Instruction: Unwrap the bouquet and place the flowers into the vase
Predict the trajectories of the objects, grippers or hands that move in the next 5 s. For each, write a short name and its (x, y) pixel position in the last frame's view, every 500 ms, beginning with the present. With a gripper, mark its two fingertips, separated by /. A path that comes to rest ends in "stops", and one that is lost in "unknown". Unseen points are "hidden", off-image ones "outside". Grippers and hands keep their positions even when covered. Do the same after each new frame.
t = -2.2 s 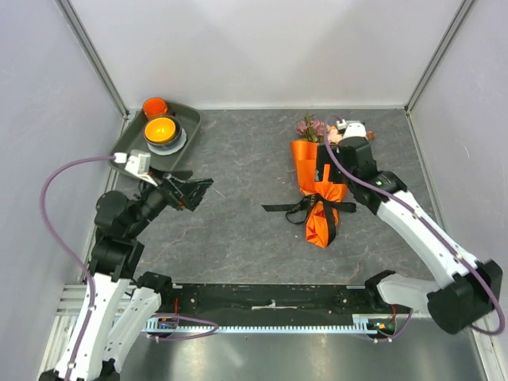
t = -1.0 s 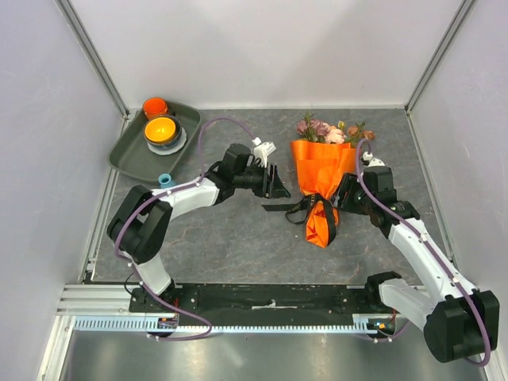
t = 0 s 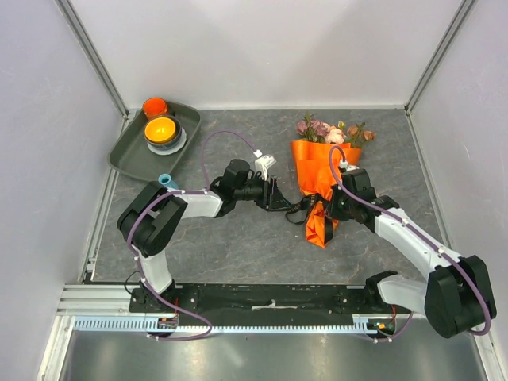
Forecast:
robot's left gripper: (285, 202)/(290, 205) (286, 199)/(292, 202) (294, 203)/(296, 204) (294, 204)/(298, 207) (297, 209)/(305, 216) (302, 206)/(312, 213) (307, 208)/(316, 215) (309, 210)/(310, 210) (304, 208)/(304, 208) (300, 209)/(301, 209) (298, 207)/(305, 215)
robot's right gripper: (326, 213)/(326, 213) (330, 197)/(330, 197) stops

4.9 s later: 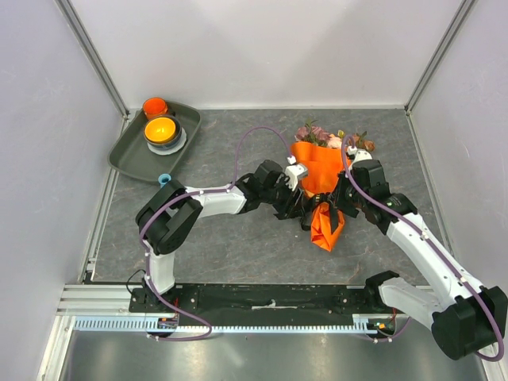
black ribbon with gold lettering: (318, 208) (317, 206) (317, 203) (318, 203) (320, 203) (318, 204) (315, 206) (311, 206) (298, 205) (293, 203) (300, 201)
robot's left gripper: (298, 207)/(304, 215) (292, 205)/(297, 211) (294, 198)/(300, 204) (300, 202)/(306, 210) (308, 203)/(315, 210) (302, 206)/(302, 206) (282, 193)/(282, 193) (259, 187)/(259, 187) (215, 184)/(215, 184) (194, 189)/(194, 189) (187, 193)/(187, 193)
robot's right gripper: (330, 197)/(330, 197) (329, 195)/(329, 195) (328, 195)/(328, 195) (327, 193)/(327, 193) (327, 193)/(327, 193) (327, 196)/(327, 196) (340, 200)/(340, 200) (355, 204)/(355, 204) (368, 203)/(368, 203) (387, 194)/(387, 194) (410, 176)/(410, 176)

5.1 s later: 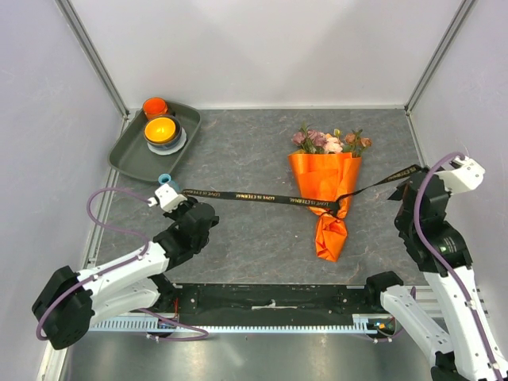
black ribbon with gold lettering: (302, 200) (304, 207) (307, 208) stops
robot's left gripper: (184, 194)/(184, 194) (205, 188)/(205, 188) (210, 186)/(232, 183) (280, 189)/(291, 197) (316, 216)/(322, 223) (320, 222)/(322, 224) (319, 225)/(319, 225) stops
robot's right gripper: (421, 173)/(421, 173) (419, 178)/(419, 178) (412, 188)/(430, 207) (337, 209)/(347, 212) (324, 232)/(324, 232) (329, 216)/(333, 217) (333, 213)/(334, 214) (321, 218)/(323, 218) (320, 216)/(322, 218) (322, 209)/(325, 214) (329, 206)/(337, 208)

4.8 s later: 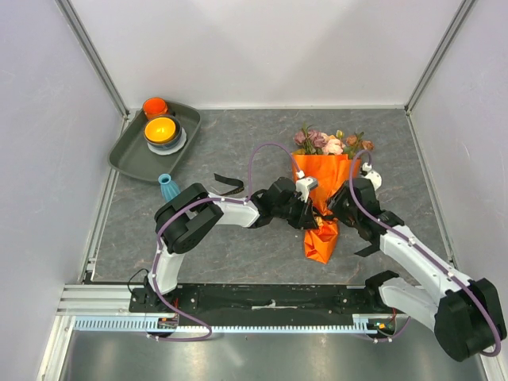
robot's right gripper: (327, 201)/(334, 204) (323, 211)/(328, 211) (318, 213)/(322, 212) (316, 214)/(323, 213) (316, 214)/(319, 213) (321, 209)/(321, 209) (322, 205)/(324, 205) (318, 207)/(324, 206) (318, 211)/(324, 210) (321, 210)/(321, 210) (323, 203)/(323, 203)

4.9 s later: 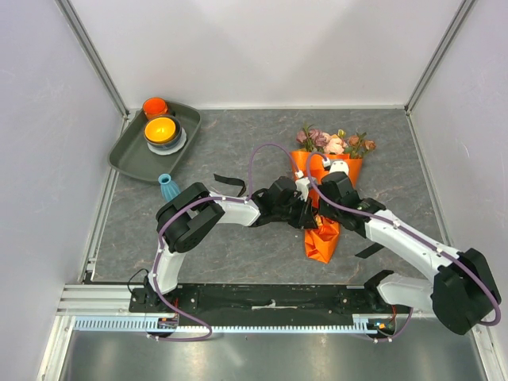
black ribbon with gold lettering: (308, 211) (311, 211) (332, 196) (338, 214) (342, 223) (342, 223) (342, 223) (342, 223) (344, 224) (344, 214) (372, 153)
robot's right gripper: (322, 204)/(322, 204) (329, 190)/(329, 190) (354, 135)/(354, 135) (426, 69)/(426, 69) (343, 182)/(353, 183) (326, 212)/(341, 213) (324, 221)/(340, 222) (328, 221)/(335, 222) (330, 215)/(334, 215) (339, 185)/(339, 185) (423, 67)/(423, 67)

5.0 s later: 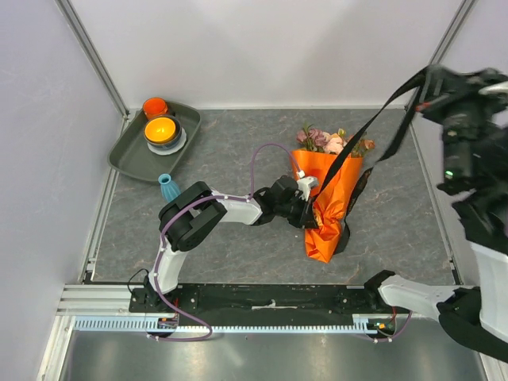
black ribbon with gold lettering: (375, 147) (403, 175) (427, 211) (422, 219) (408, 218) (394, 218) (380, 214) (369, 211) (363, 212) (325, 206) (284, 194)
robot's left gripper: (317, 228)/(317, 228) (317, 228)/(317, 228) (317, 228)/(317, 228) (317, 228)/(317, 228) (317, 228)/(317, 228) (317, 227)/(320, 229) (325, 195)/(334, 213) (348, 188)/(367, 210) (362, 186)/(363, 186) (347, 178)/(347, 178) (220, 127)/(220, 127)
robot's right gripper: (435, 63)/(435, 63) outside outside outside (490, 173)/(490, 173) (416, 150)/(416, 150) (382, 144)/(382, 144) (367, 145)/(367, 145) (372, 146)/(372, 146) (361, 152)/(386, 152) (347, 156)/(377, 155)

